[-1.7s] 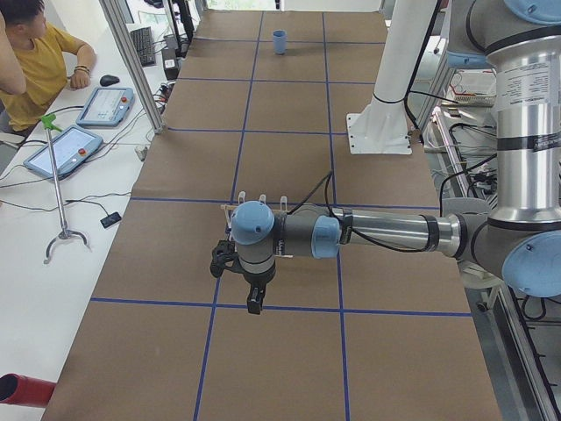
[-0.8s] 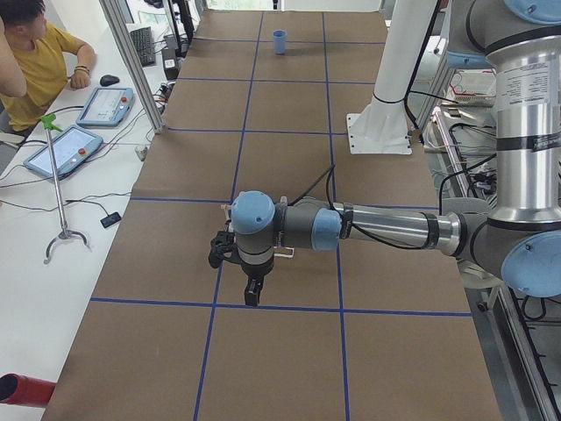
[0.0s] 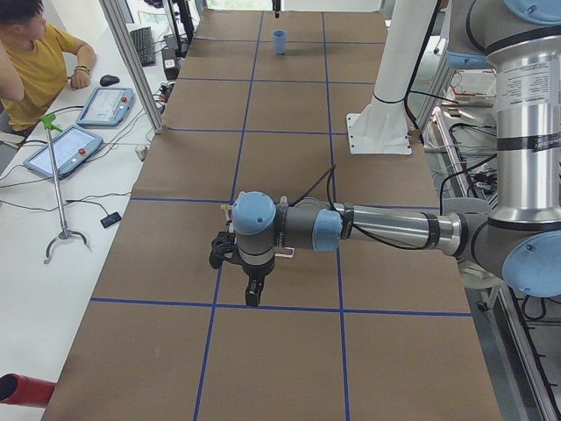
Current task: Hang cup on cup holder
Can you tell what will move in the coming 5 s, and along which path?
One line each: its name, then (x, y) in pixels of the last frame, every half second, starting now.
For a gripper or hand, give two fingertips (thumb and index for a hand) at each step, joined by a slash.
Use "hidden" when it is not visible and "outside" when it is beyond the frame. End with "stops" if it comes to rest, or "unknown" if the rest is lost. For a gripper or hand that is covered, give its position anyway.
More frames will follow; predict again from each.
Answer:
light blue cup: (280, 42) (280, 42) (280, 42) (279, 42) (278, 38) (275, 31) (272, 24) (275, 15) (281, 11) (288, 11) (294, 11)
hand on the left: outside outside (51, 104)/(54, 109) (59, 87)/(63, 91) (67, 75)/(72, 78) (75, 71)/(80, 75) (83, 66)/(89, 71) (86, 63)/(93, 68) stops
hand on the right: (70, 83)/(75, 88) (70, 84)/(74, 89) (69, 85)/(74, 89) (69, 85)/(73, 89) (70, 81)/(75, 87) (76, 74)/(81, 79) (81, 66)/(86, 72) (83, 62)/(89, 67) (83, 58)/(89, 63) stops
robot's left gripper: (256, 302)/(264, 271) (257, 302)/(265, 271) (257, 302)/(265, 271) (257, 302)/(265, 271) (256, 300)/(265, 270) (234, 270)/(249, 243) (216, 234)/(239, 213) (227, 179)/(245, 155) (253, 122)/(262, 94) (278, 86)/(280, 57) (304, 70)/(303, 43)
robot's right gripper: (276, 25)/(273, 18) (276, 34)/(274, 27) (279, 40)/(276, 34) (278, 39)/(277, 38) (275, 36)/(275, 35) (271, 29)/(271, 29) (271, 22)/(271, 22) (275, 14)/(275, 15) (283, 10)/(283, 11) (289, 12)/(289, 13) (294, 18)/(294, 19)

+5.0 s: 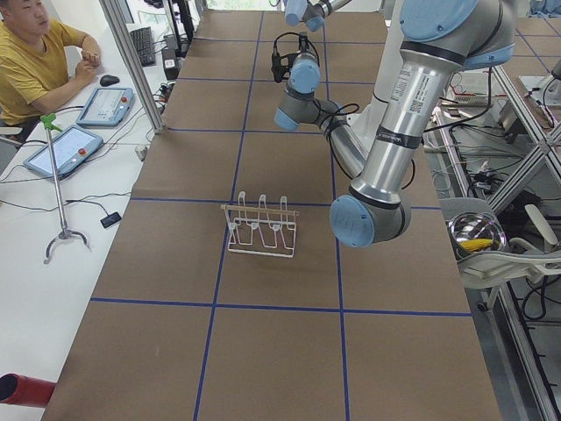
light blue cup: (295, 11) (302, 27) (307, 38) hidden hidden hidden hidden hidden hidden hidden hidden
hand on the left: (89, 61)/(96, 66) (89, 61)/(96, 66) (92, 63)/(99, 68) (99, 67)/(108, 72) (106, 71)/(117, 76) stops
hand on the right: (82, 57)/(89, 63) (82, 58)/(89, 63) (83, 59)/(90, 65) (84, 64)/(90, 69) (85, 69)/(90, 74) stops
robot's left gripper: (305, 70)/(303, 43) (318, 59)/(315, 33) (318, 59)/(315, 34) (317, 61)/(313, 36) (317, 62)/(313, 37) (318, 61)/(314, 37) (320, 61)/(317, 37) (321, 58)/(318, 38) (321, 57)/(319, 39) (319, 57)/(318, 39) (307, 60)/(306, 42)
robot's right gripper: (295, 18)/(294, 19) (302, 33)/(302, 34) (312, 48)/(312, 49) (320, 54)/(320, 55) (322, 54)/(321, 55) (322, 54)/(321, 55) (320, 53)/(320, 54) (319, 53)/(319, 54) (319, 48)/(316, 56) (314, 39)/(306, 59) (293, 49)/(287, 62)

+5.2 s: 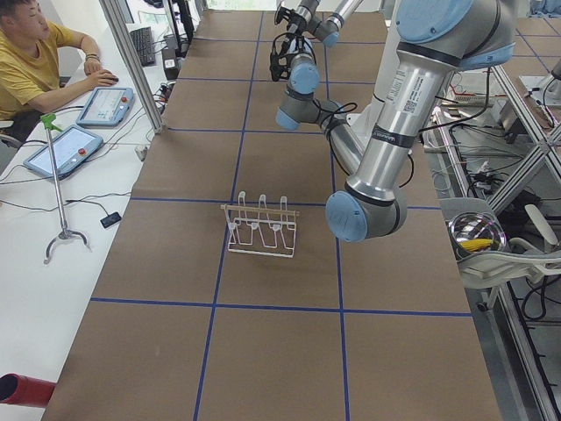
light blue cup: hidden hidden hidden (261, 107) (251, 133) (243, 150) (235, 168) (238, 176) (243, 183) (245, 188) (243, 193)
hand on the left: (108, 73)/(118, 79) (108, 73)/(119, 79) (108, 73)/(119, 79) (100, 67)/(110, 71) (90, 61)/(97, 62) (88, 63)/(95, 66) (86, 66)/(93, 71) stops
robot's left gripper: (300, 64)/(300, 45) (280, 79)/(281, 60) (266, 91)/(269, 73) (260, 104)/(264, 88) (248, 135)/(254, 122) (238, 155)/(244, 143) (231, 166)/(238, 155) (226, 177)/(233, 165) (236, 183)/(244, 170) (240, 187)/(248, 174) (237, 194)/(244, 181)
robot's right gripper: (284, 51)/(280, 62) (263, 45)/(265, 49) (259, 42)/(261, 38) (264, 34)/(263, 25) (272, 21)/(269, 12) stops

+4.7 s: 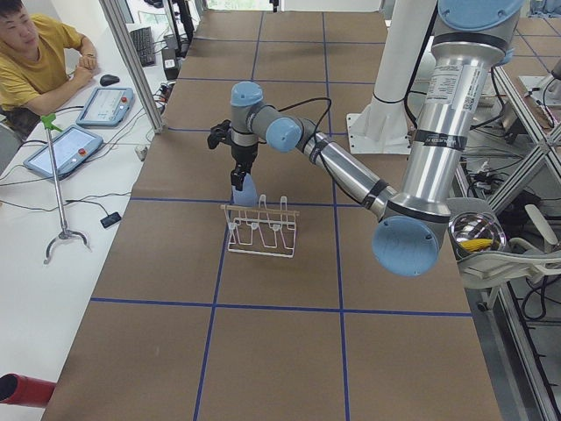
light blue cup: (245, 190) (241, 196) (240, 200) (242, 203) (245, 206) (242, 207) (238, 208) stops
robot's left gripper: (239, 190)/(246, 177) (234, 198)/(241, 185) (236, 200)/(242, 186) (234, 206)/(241, 193) (233, 208)/(243, 190) (224, 209)/(236, 191) (210, 242)/(226, 222) (223, 297)/(240, 269) (236, 314)/(250, 283) (241, 317)/(255, 286) (243, 314)/(257, 283)
robot's right gripper: (274, 18)/(270, 10) (274, 18)/(270, 10) (274, 18)/(270, 10) (274, 18)/(271, 10) (274, 18)/(271, 10) (275, 18)/(271, 10) (275, 15)/(272, 6) (274, 8)/(273, 0) stops

